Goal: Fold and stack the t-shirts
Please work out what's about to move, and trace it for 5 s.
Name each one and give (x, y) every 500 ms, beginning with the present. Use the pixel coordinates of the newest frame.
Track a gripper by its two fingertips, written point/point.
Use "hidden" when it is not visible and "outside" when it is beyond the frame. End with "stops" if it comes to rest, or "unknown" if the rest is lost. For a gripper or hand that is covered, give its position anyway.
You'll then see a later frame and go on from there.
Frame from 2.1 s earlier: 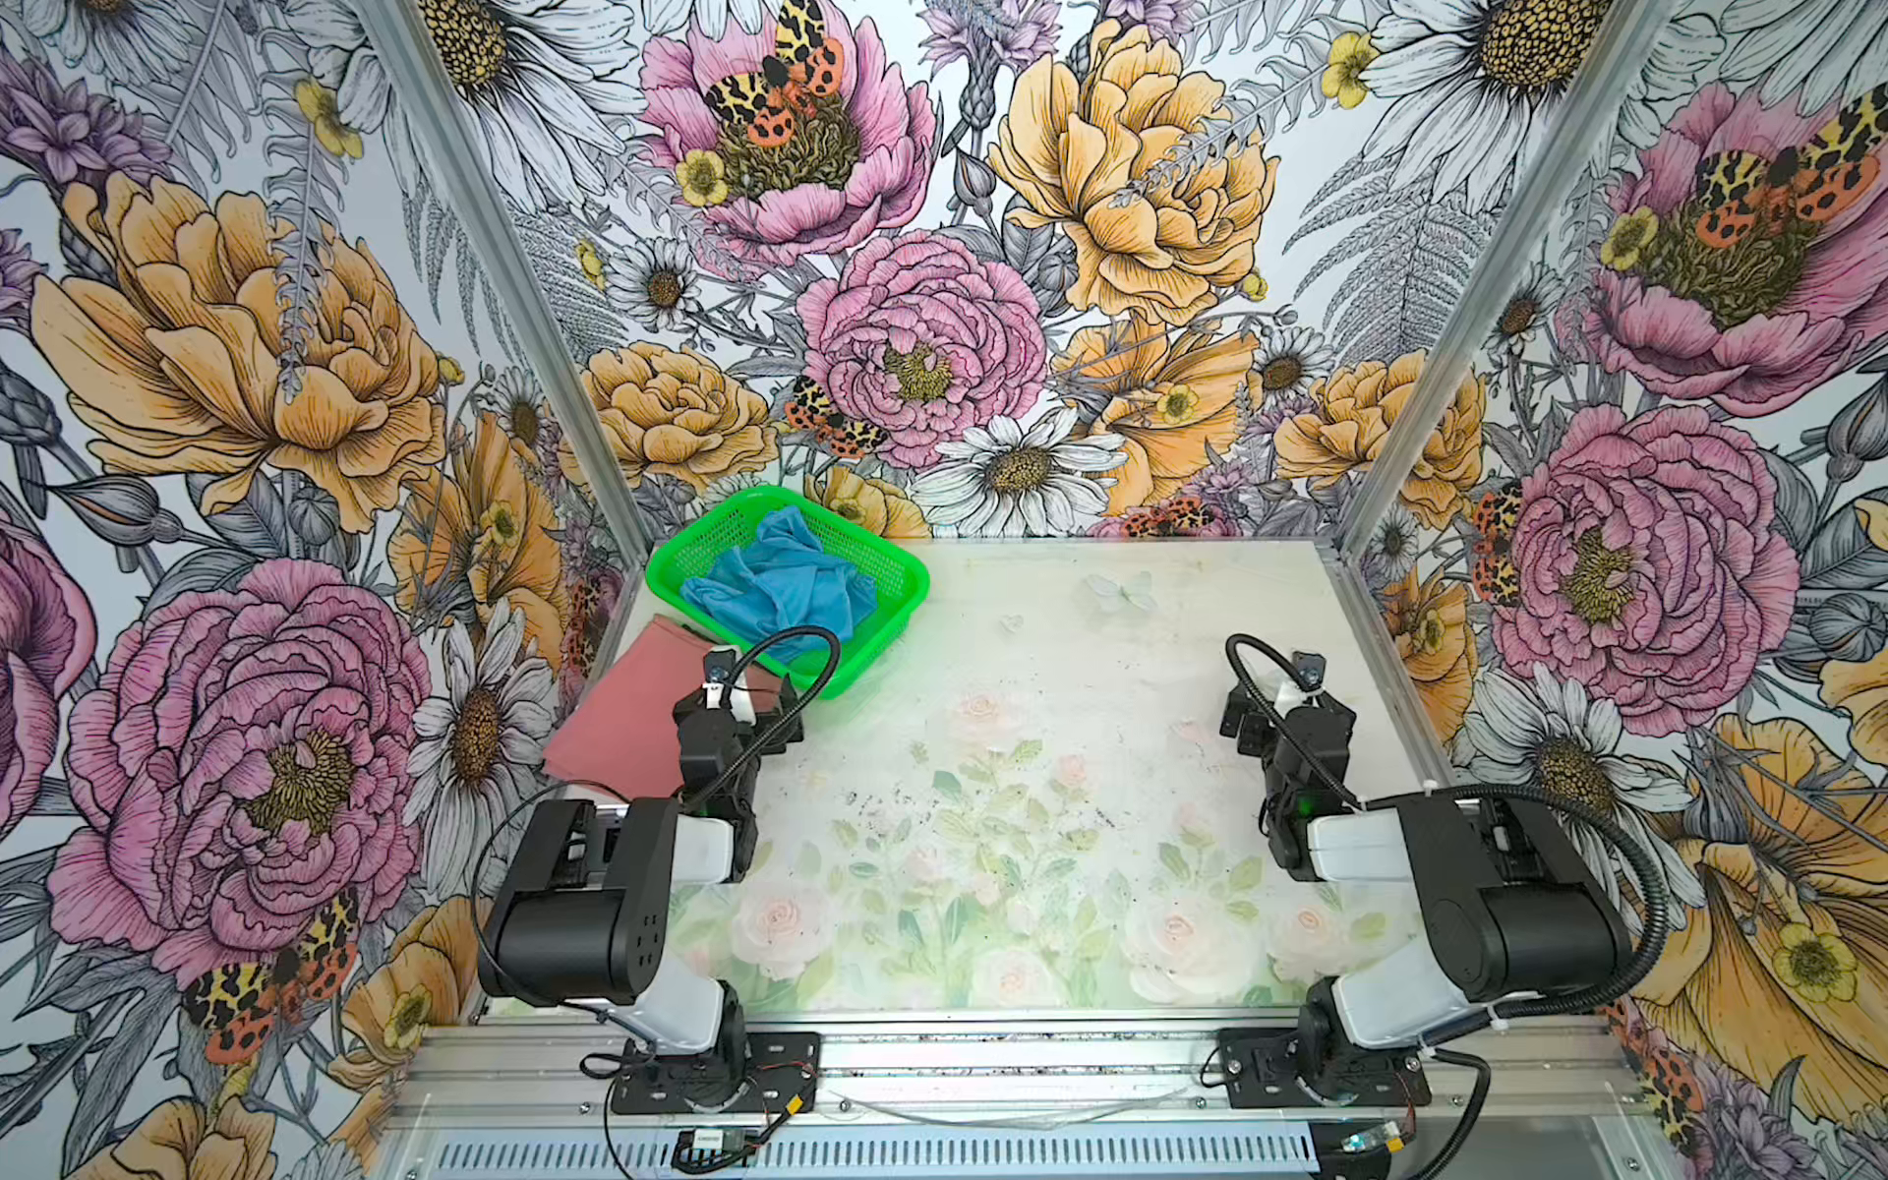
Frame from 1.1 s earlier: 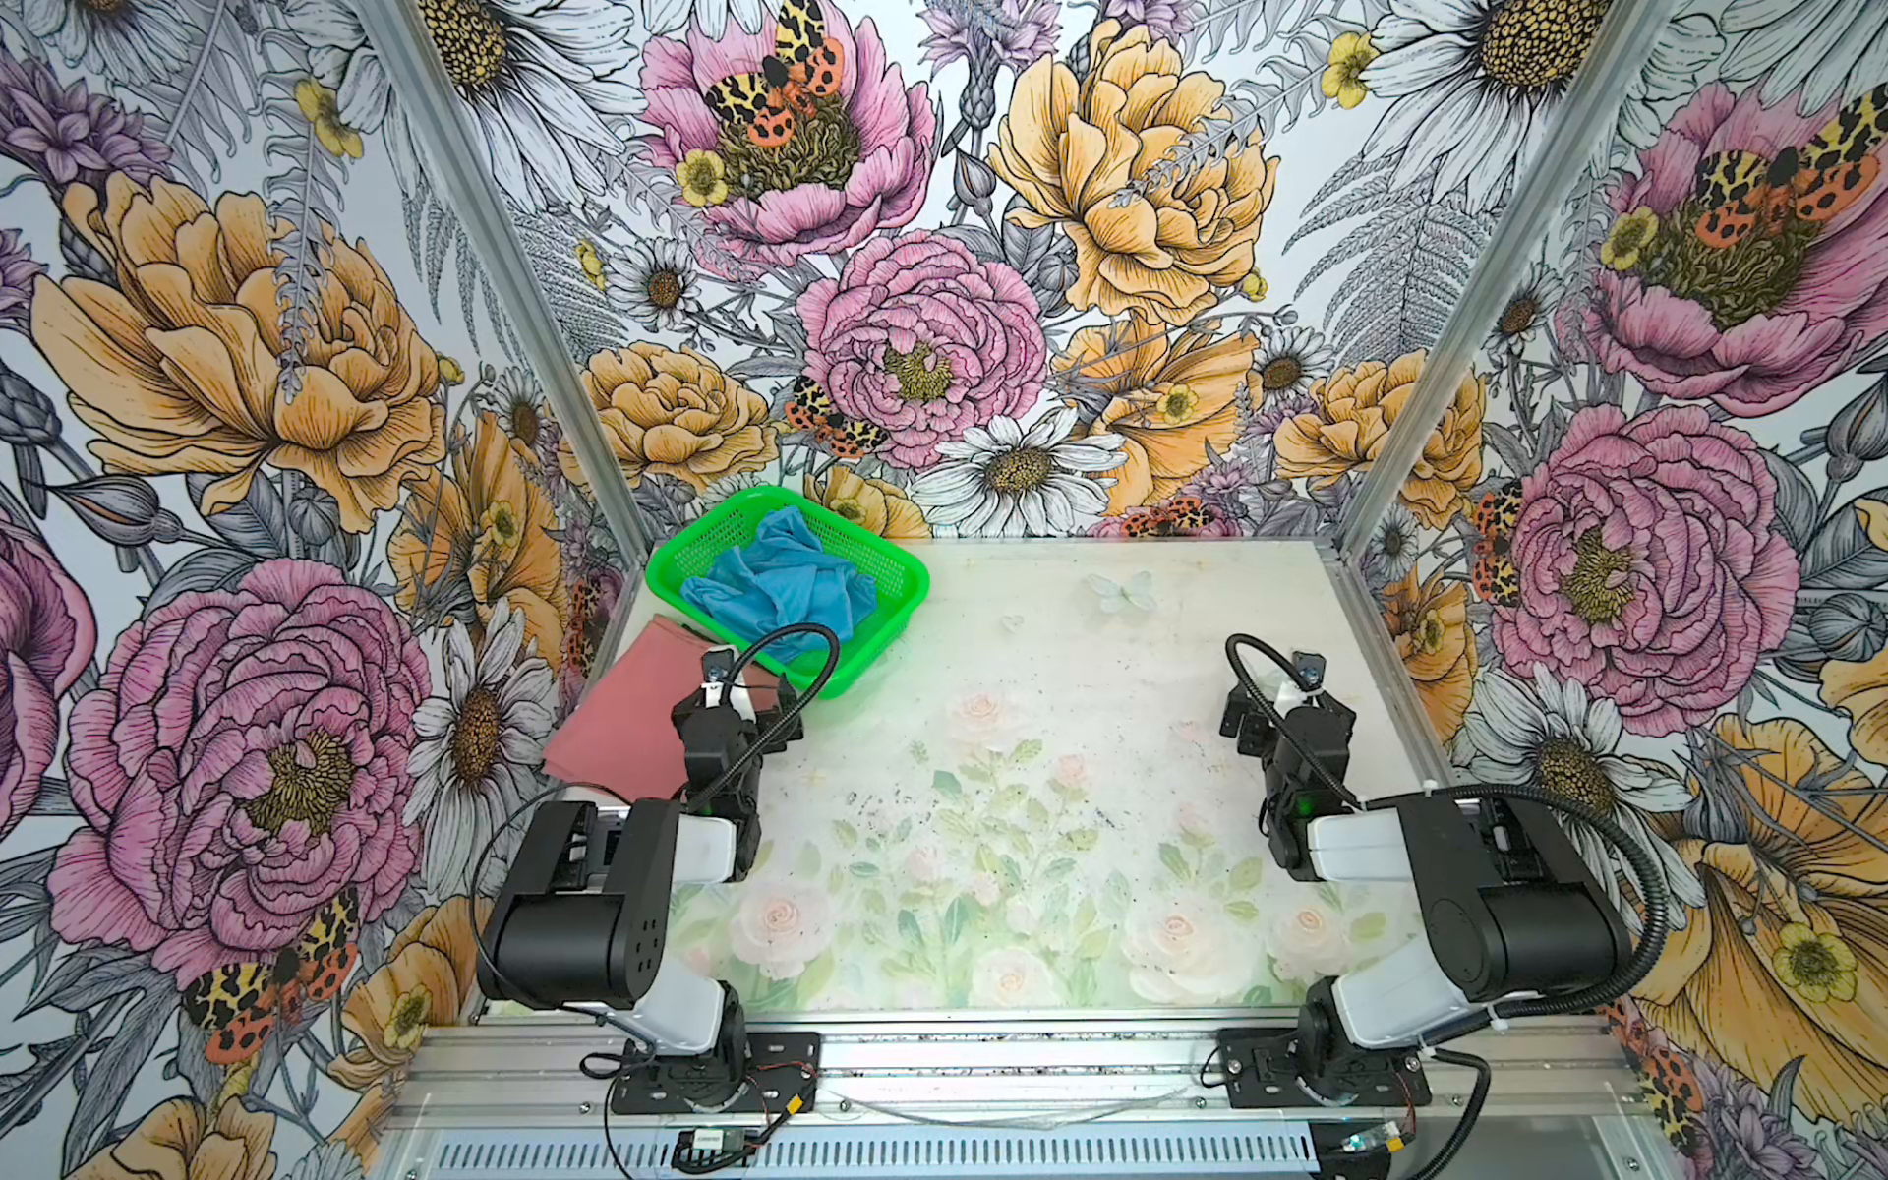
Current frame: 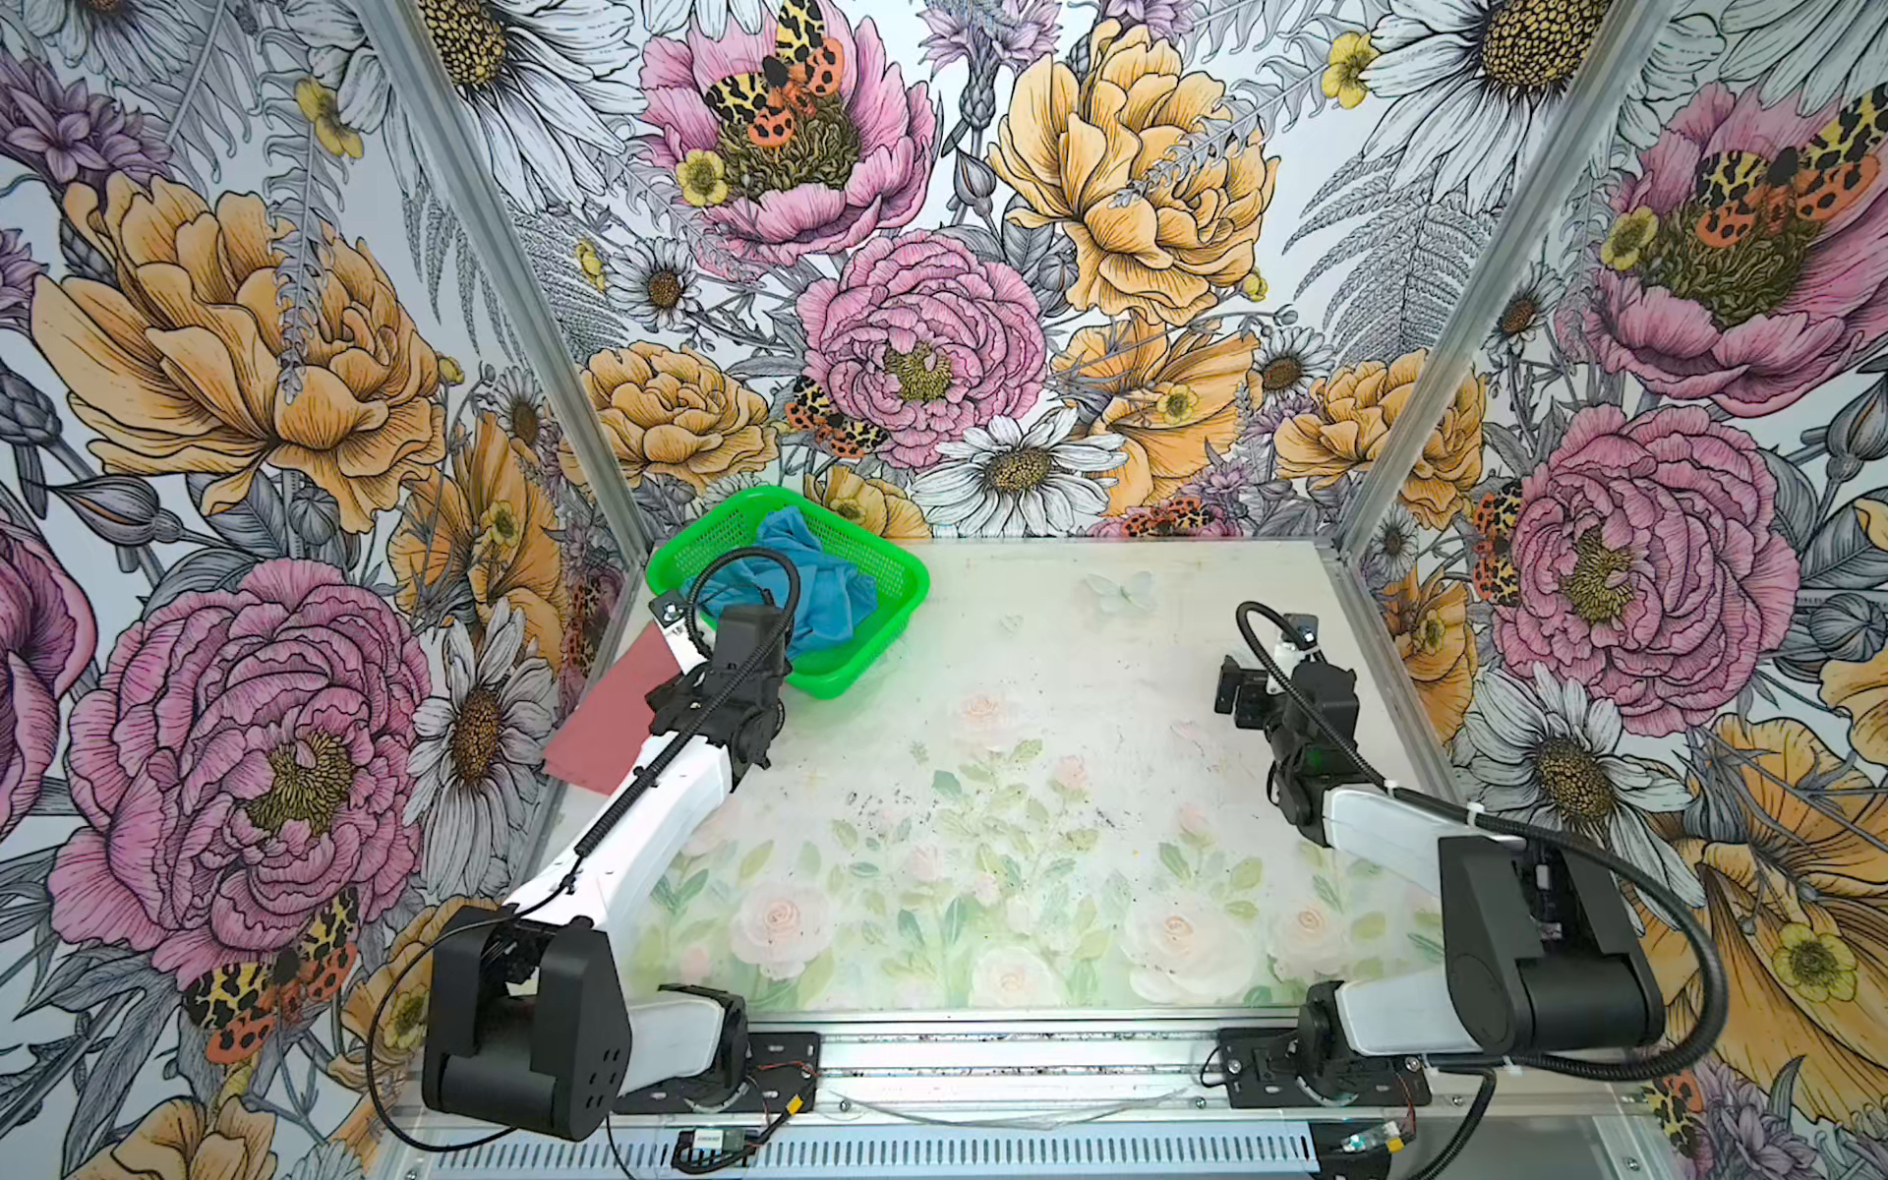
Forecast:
blue t-shirt: (782, 587) (782, 587) (782, 587) (782, 587) (782, 587) (782, 587) (782, 587) (821, 583) (1014, 562) (1112, 775) (1121, 835)
left gripper: (729, 622)/(785, 625) (704, 760)/(750, 745) (706, 773)/(750, 752) (698, 757)/(742, 732) (694, 726)/(736, 692) (730, 694)/(774, 663) (794, 595)/(834, 568) (825, 579)/(853, 563) (1027, 451)/(1035, 455) (926, 559)/(958, 585) (869, 629)/(910, 657)
right gripper: (1224, 664)/(1292, 673) (1161, 640)/(1201, 661) (1131, 679)/(1171, 698) (1123, 684)/(1162, 702) (1109, 686)/(1151, 704) (1097, 693)/(1142, 709) (1086, 704)/(1134, 717) (1109, 701)/(1158, 718) (1212, 638)/(1252, 665) (1205, 654)/(1245, 681) (1083, 756)/(1121, 789)

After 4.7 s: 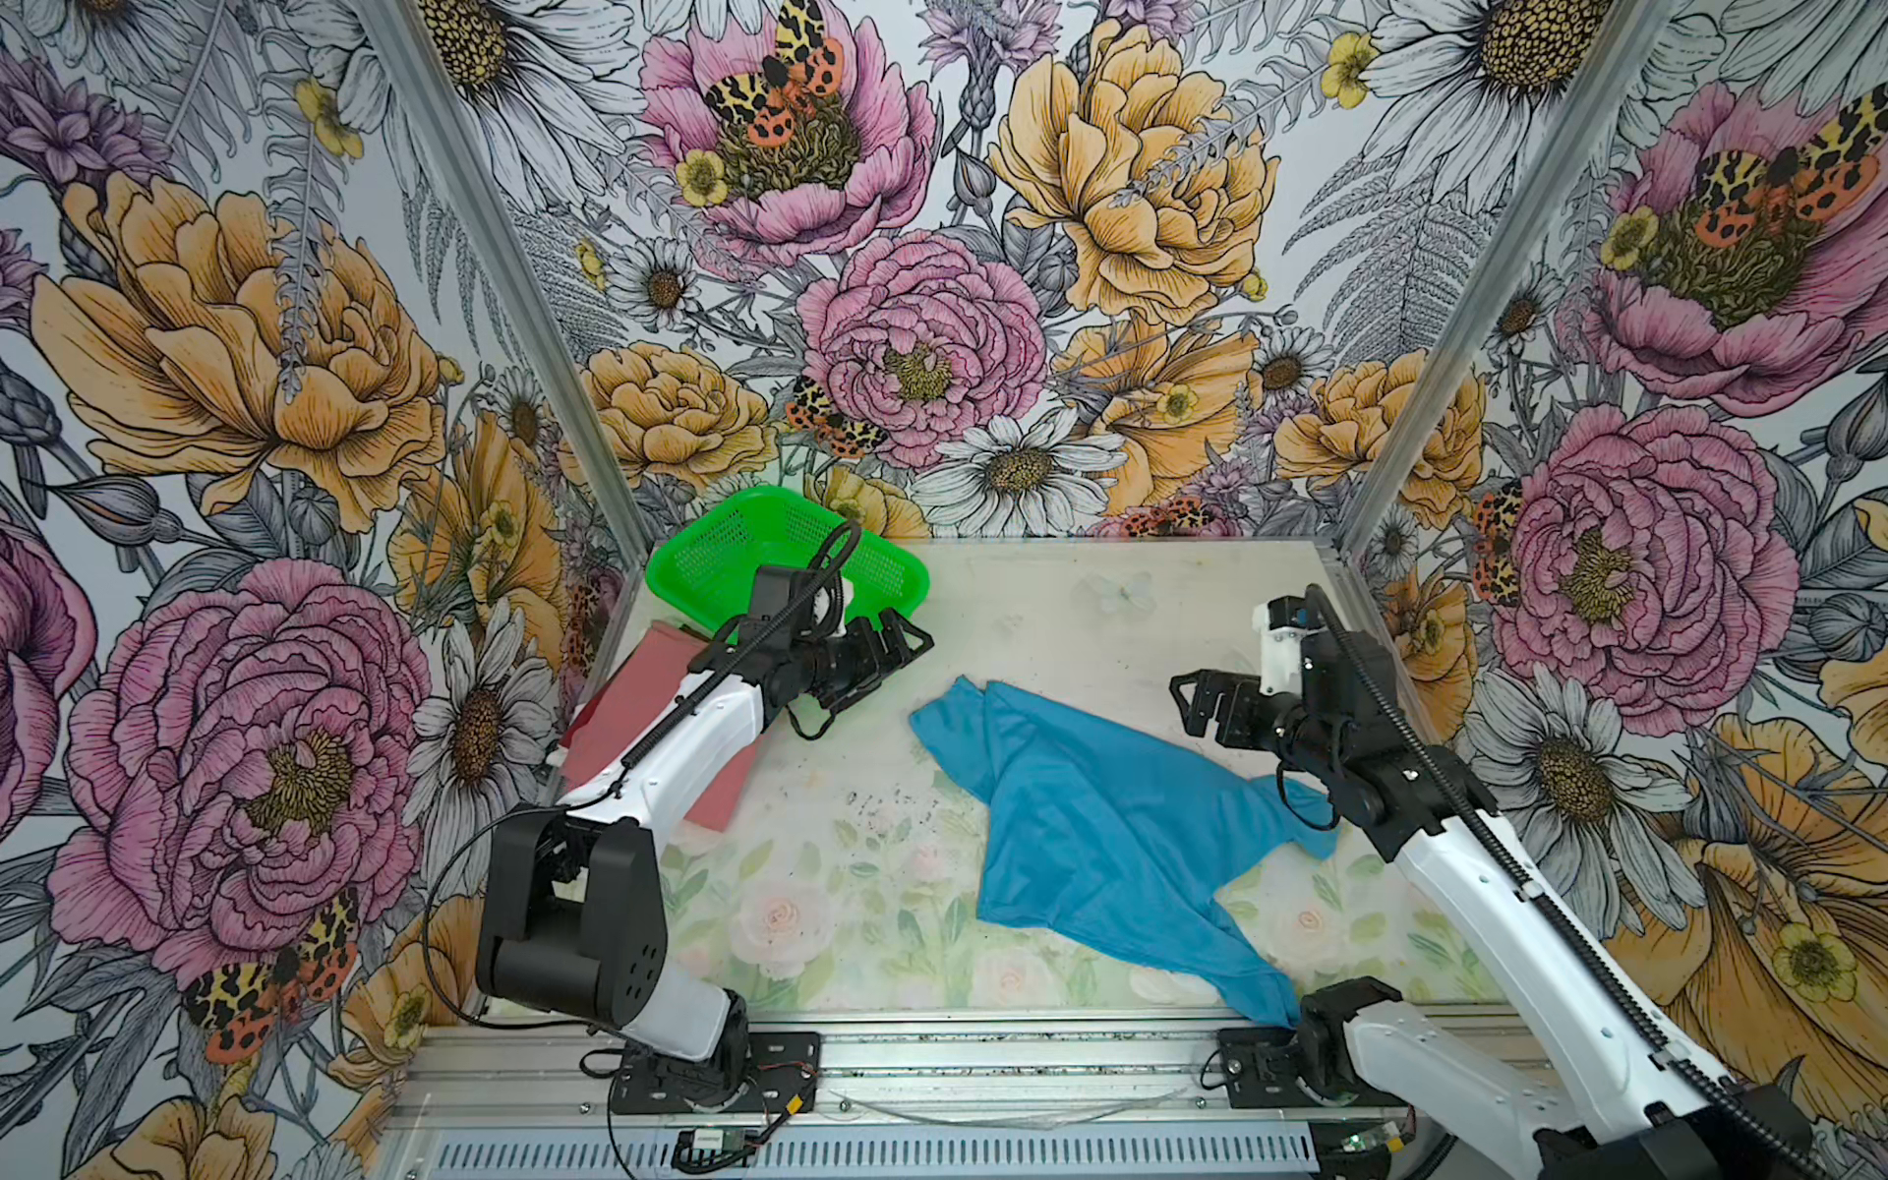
blue t-shirt: (1121, 835) (1121, 835) (1121, 835) (1125, 831) (1141, 804) (1144, 802) (1145, 802) (1149, 805) (1115, 706) (1074, 615) (1062, 653)
left gripper: (891, 614)/(932, 643) (858, 637)/(899, 664) (827, 658)/(868, 682) (819, 661)/(859, 684) (917, 683)/(949, 717) (933, 691)/(951, 727) (931, 700)/(941, 731) (927, 706)/(934, 727) (873, 573)/(877, 586) (803, 431)/(809, 442) (841, 400)/(850, 414)
right gripper: (1174, 678)/(1218, 702) (1037, 795)/(1073, 833) (922, 896)/(950, 945) (968, 900)/(981, 926) (1133, 724)/(1140, 742) (1197, 706)/(1203, 724) (1217, 705)/(1223, 723) (1231, 703)/(1237, 721) (1301, 608)/(1304, 622) (1401, 524)/(1401, 536) (1412, 532)/(1412, 544)

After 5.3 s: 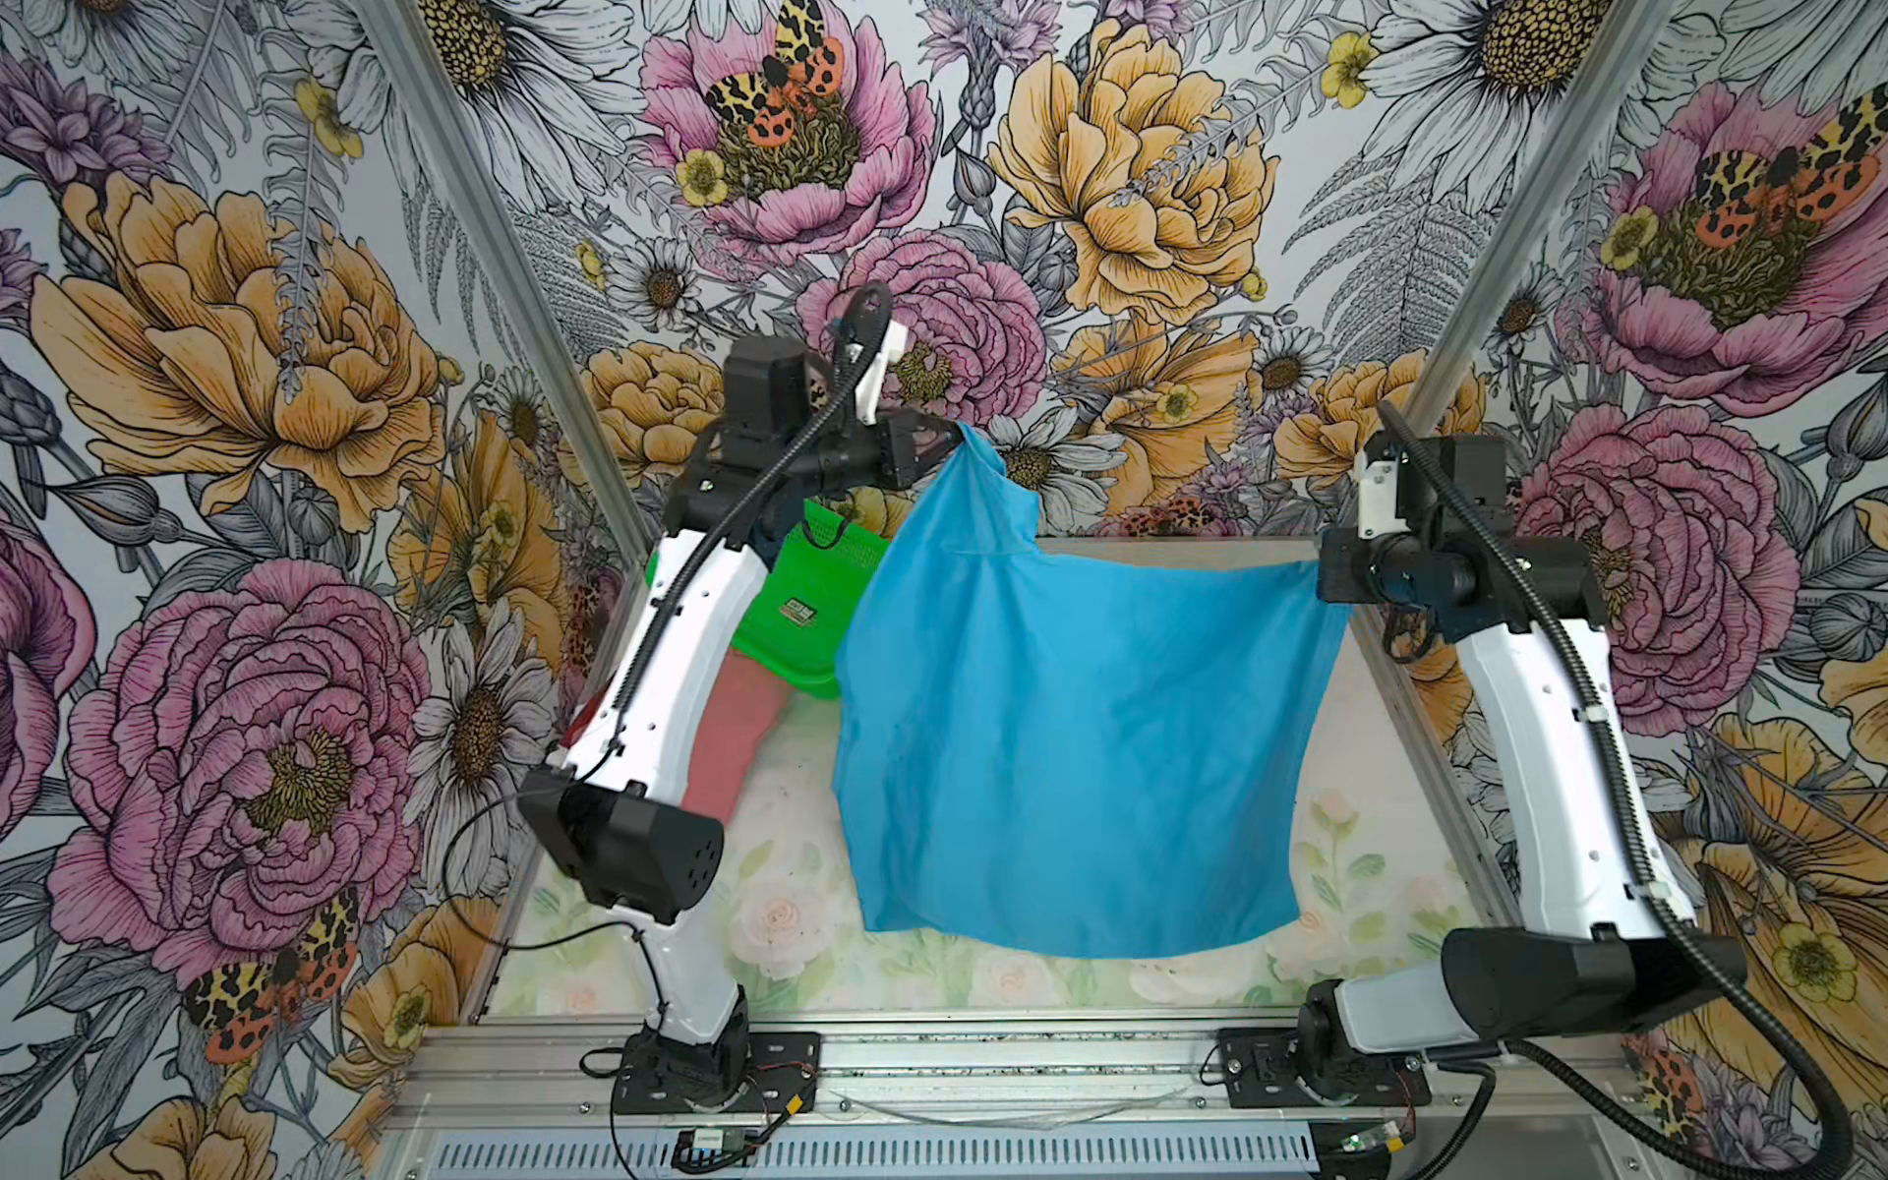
blue t-shirt: (1071, 735) (1184, 552) (1161, 574) (1133, 697) (1120, 729) (1114, 742) (1129, 730) (1130, 682) (1133, 657) (1123, 671) (1100, 741)
left gripper: (956, 425)/(962, 437) (981, 361)/(987, 370) (997, 506)/(1001, 516) (951, 740)/(956, 750) (896, 734)/(899, 745) (907, 739)/(910, 752) (980, 745)/(983, 759) (1014, 682)/(1017, 695) (1009, 609)/(1012, 623) (944, 656)/(947, 668) (868, 741)/(871, 756)
right gripper: (1322, 560)/(1322, 572) (1441, 469)/(1438, 484) (1417, 631)/(1412, 646) (1329, 788)/(1326, 802) (1245, 874)/(1243, 889) (1194, 867)/(1202, 880) (1196, 776)/(1208, 784) (1216, 673)/(1228, 678) (1237, 661)/(1245, 669) (1275, 788)/(1273, 802) (1188, 925)/(1192, 940)

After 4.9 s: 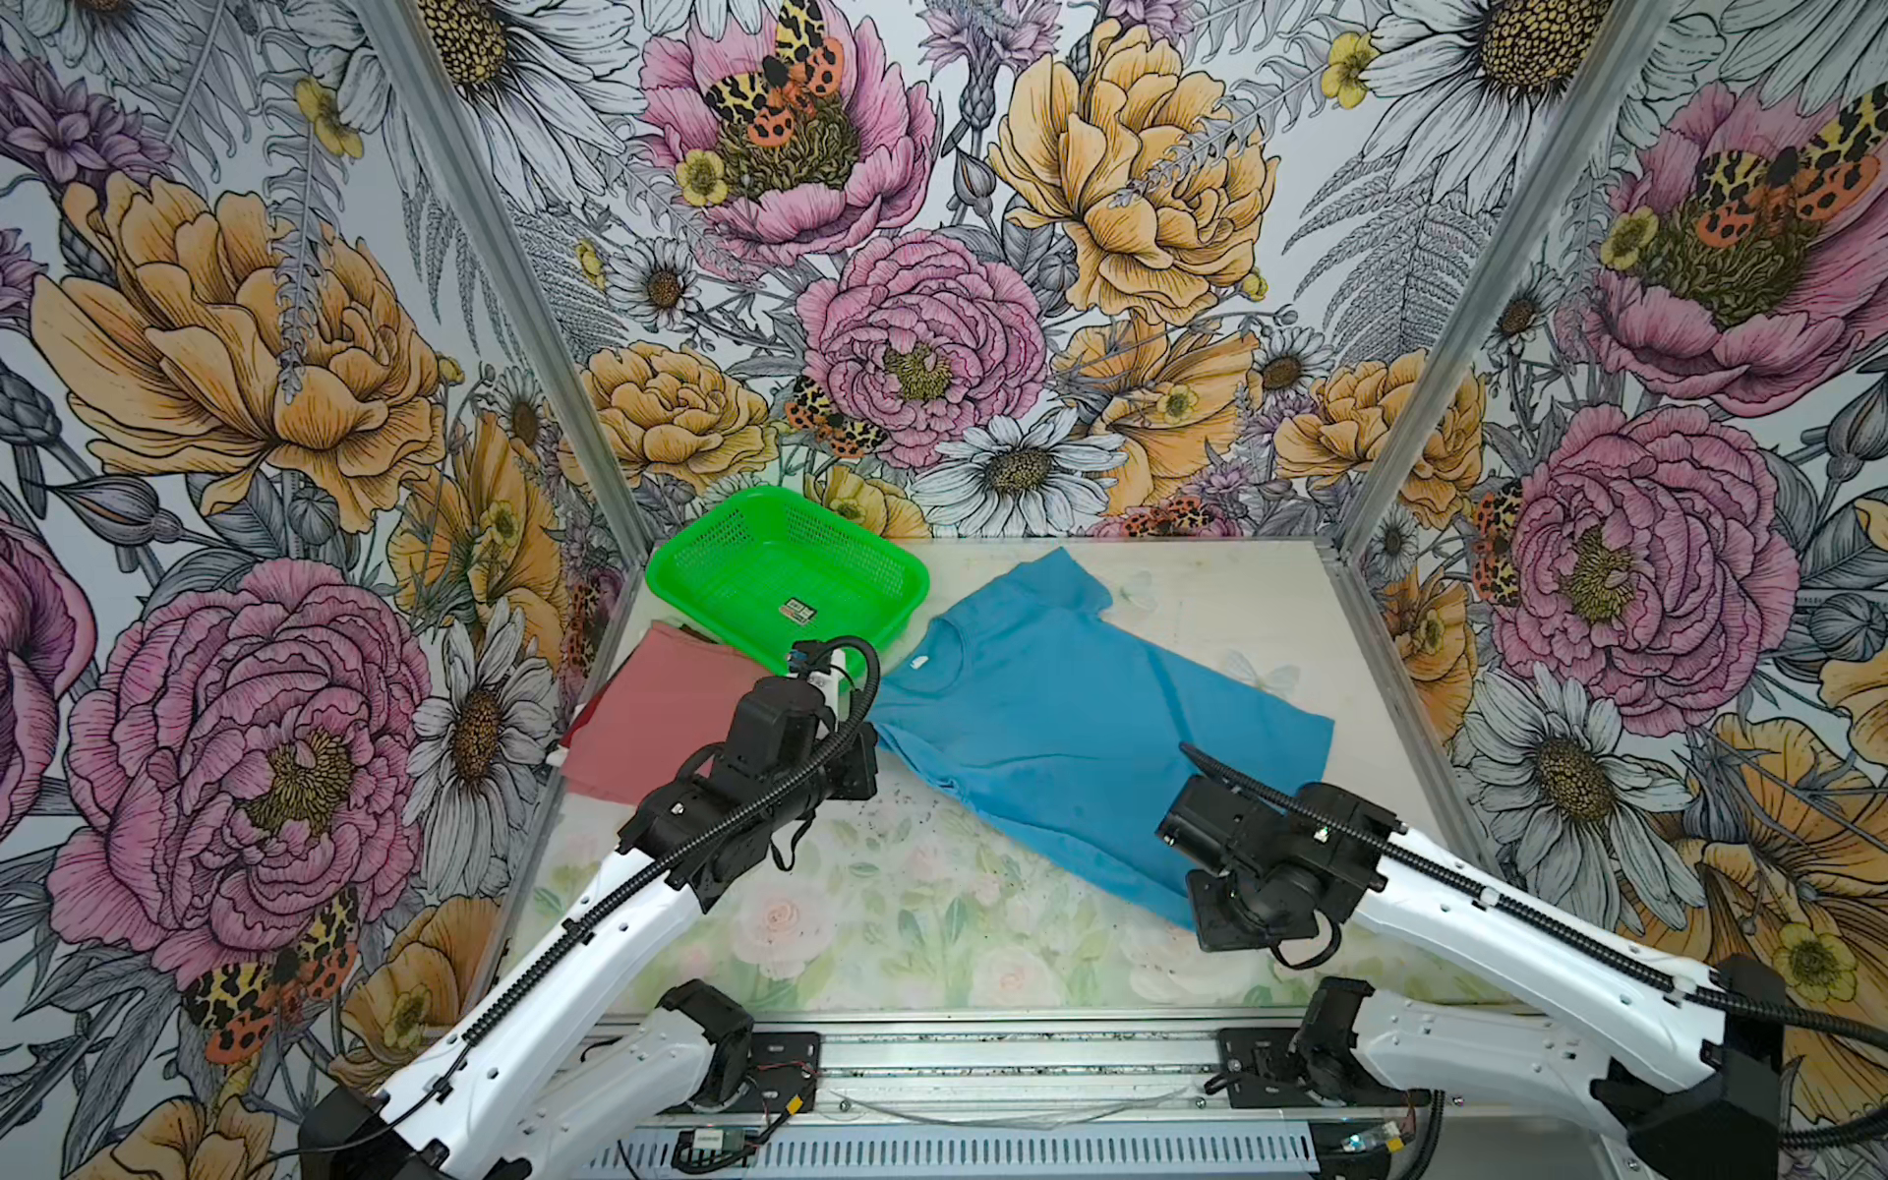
left gripper: (870, 737)/(873, 752) (855, 767)/(858, 782) (886, 726)/(889, 741) (945, 643)/(947, 658) (965, 626)/(965, 646) (965, 605)/(967, 639) (952, 619)/(955, 662) (925, 677)/(927, 717) (916, 700)/(917, 719) (920, 758)/(920, 773) (938, 714)/(941, 764)
right gripper: (1204, 920)/(1209, 935) (1086, 953)/(1083, 971) (1149, 889)/(1146, 903) (1173, 813)/(1167, 825) (1191, 776)/(1182, 798) (1195, 756)/(1181, 801) (1159, 771)/(1148, 830) (1090, 827)/(1088, 885) (1126, 831)/(1113, 888) (1186, 761)/(1165, 814) (1254, 681)/(1230, 729)

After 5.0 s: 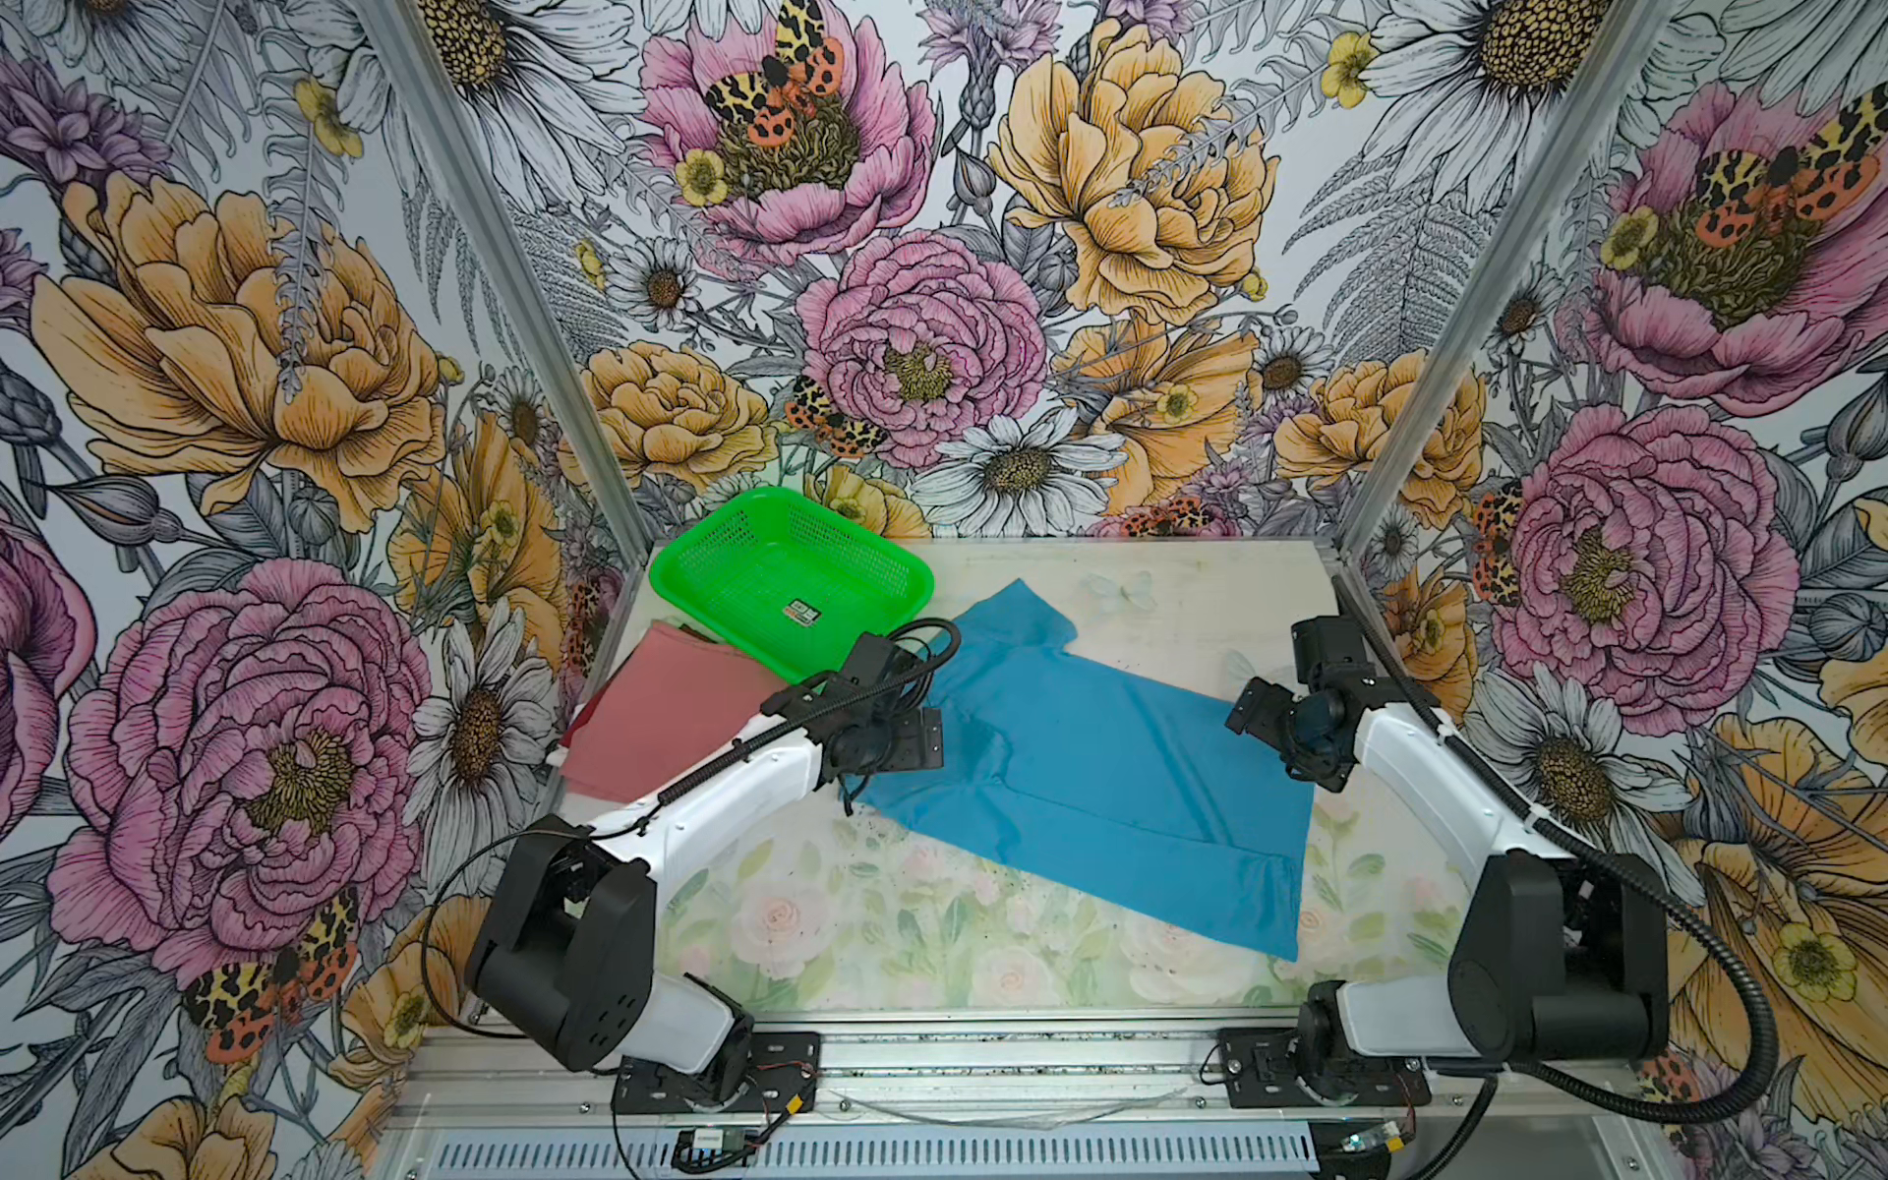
left gripper: (938, 714)/(941, 764) (1021, 572)/(1021, 619) (1024, 552)/(1024, 594) (1026, 549)/(1024, 587) (1039, 566)/(1034, 602) (1033, 596)/(1030, 617) (1021, 605)/(1018, 619) (1024, 611)/(1021, 625) (1031, 593)/(1028, 608) (1015, 604)/(1012, 619) (993, 622)/(990, 637)
right gripper: (1254, 681)/(1230, 729) (1313, 678)/(1289, 720) (1314, 681)/(1296, 715) (1306, 683)/(1296, 704) (1304, 664)/(1298, 678) (1304, 661)/(1298, 673) (1304, 661)/(1298, 673) (1304, 667)/(1298, 678) (1304, 679)/(1298, 691) (1306, 710)/(1300, 722) (1309, 745)/(1303, 757)

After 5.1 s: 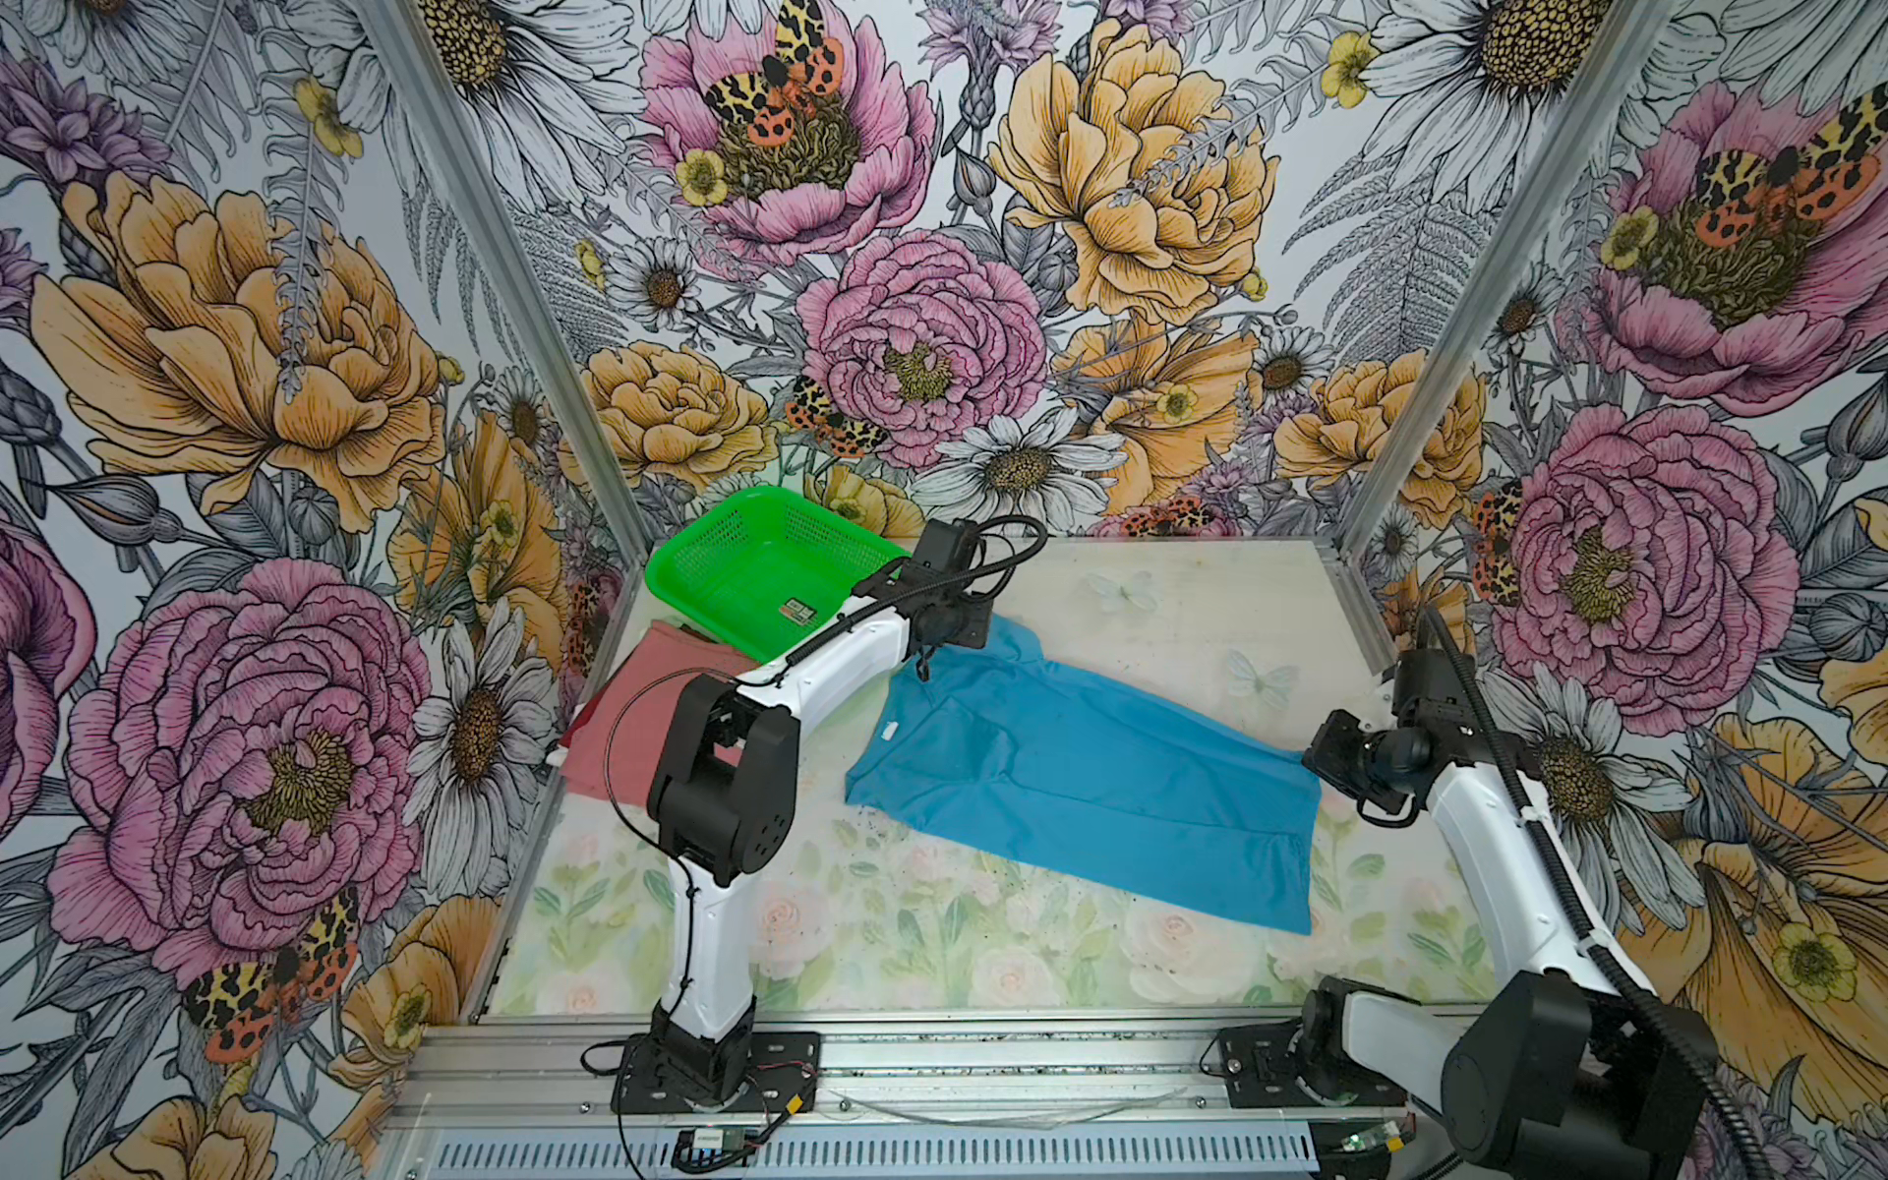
left gripper: (988, 625)/(985, 640) (971, 673)/(968, 688) (954, 721)/(951, 735) (943, 749)/(940, 771) (942, 749)/(936, 787) (951, 749)/(945, 797) (967, 749)/(961, 803) (988, 752)/(985, 808) (969, 709)/(971, 766) (887, 675)/(896, 730) (802, 670)/(820, 723)
right gripper: (1310, 752)/(1304, 764) (1309, 773)/(1303, 784) (1308, 793)/(1302, 805) (1310, 798)/(1299, 816) (1318, 780)/(1294, 815) (1282, 766)/(1259, 812) (1215, 754)/(1202, 807) (1183, 761)/(1177, 817) (1125, 752)/(1125, 810) (1038, 720)/(1045, 774) (950, 711)/(962, 758)

